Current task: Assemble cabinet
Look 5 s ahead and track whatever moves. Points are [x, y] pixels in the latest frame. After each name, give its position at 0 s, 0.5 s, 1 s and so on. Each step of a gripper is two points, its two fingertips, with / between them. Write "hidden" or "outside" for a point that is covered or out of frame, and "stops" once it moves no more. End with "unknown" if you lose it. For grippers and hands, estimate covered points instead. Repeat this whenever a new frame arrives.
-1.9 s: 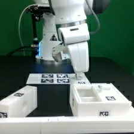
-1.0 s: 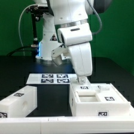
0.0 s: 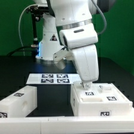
white cabinet door with handle: [86, 89] [88, 93] stops
gripper: [86, 87]/[86, 86] [89, 91]/[89, 90] [89, 91]/[88, 90] [89, 83]/[86, 74] [88, 83]/[85, 74] [77, 74]/[84, 68] [69, 76]/[85, 70] [66, 80]/[92, 76] [70, 76]/[97, 73] [75, 89]/[100, 86] [73, 98]/[99, 94]

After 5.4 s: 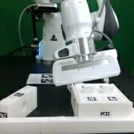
white cabinet door with handle: [88, 93] [88, 92] [88, 91] [90, 86] [89, 82] [90, 78] [89, 79] [90, 78] [90, 77] [92, 80] [90, 85]
white cabinet body: [100, 100] [99, 100] [99, 99] [100, 93] [99, 90] [100, 86] [99, 85] [99, 81] [99, 80] [101, 81] [99, 86]
gripper: [77, 99]/[103, 94] [85, 98]/[95, 96] [86, 97]/[93, 96] [89, 82]/[96, 81] [89, 71]/[97, 70] [90, 67]/[98, 66] [88, 61]/[96, 60] [89, 56]/[97, 55] [91, 56]/[99, 55] [94, 54]/[102, 53] [92, 57]/[101, 57]

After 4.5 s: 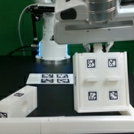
white cabinet door with handle: [92, 80] [90, 85] [92, 88] [88, 88] [84, 88] [85, 94] [85, 97] stops
white cabinet body: [101, 81] [99, 86] [101, 88] [98, 89] [94, 89] [95, 92] [96, 93] stops
gripper: [94, 54]/[102, 53] [92, 57]/[101, 57] [97, 60]/[106, 60] [93, 60]/[110, 59] [87, 60]/[119, 59] [88, 60]/[122, 59] [89, 59]/[124, 57] [76, 53]/[106, 50] [70, 65]/[99, 61] [46, 66]/[76, 61] [39, 66]/[69, 61]

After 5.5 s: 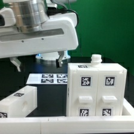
white cabinet top block with hole: [18, 105] [18, 105] [18, 105] [18, 105] [18, 105] [18, 105] [19, 104] [23, 98] [30, 89] [35, 82] [31, 78]
gripper: [24, 71]/[56, 67] [15, 76]/[46, 73] [6, 82]/[38, 79] [1, 90]/[33, 89] outside/[31, 90] outside/[30, 101] [4, 102]/[24, 102] [14, 93]/[25, 94] [22, 85]/[32, 85] [30, 79]/[40, 80] [25, 76]/[35, 76]

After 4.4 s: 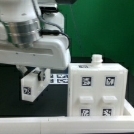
white cabinet top block with hole: [36, 83] [32, 79] [28, 75] [33, 75] [41, 76] [51, 80] [58, 85] [62, 88] [68, 92] stops
gripper: [28, 78]/[38, 79] [28, 79]/[38, 78] [21, 70]/[31, 68] [26, 70]/[36, 69] [34, 72]/[45, 72] [46, 74]/[56, 76] [60, 79]/[68, 83] [65, 82]/[72, 87] [61, 75]/[80, 86] [62, 68]/[85, 79] [63, 69]/[86, 79]

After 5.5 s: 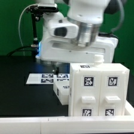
white cabinet top block with hole: [68, 92] [68, 92] [68, 92] [68, 92] [65, 92] [63, 68] [69, 55] [76, 46] [81, 41] [103, 33] [101, 39]
gripper: [59, 74]/[86, 77] [46, 78]/[74, 75] [54, 84]/[80, 82] [53, 92]/[79, 90] [52, 94]/[73, 93] [49, 77]/[68, 76] [58, 61]/[78, 60] [61, 49]/[81, 49] [67, 42]/[89, 42] [86, 34]/[110, 35] [87, 36]/[111, 37]

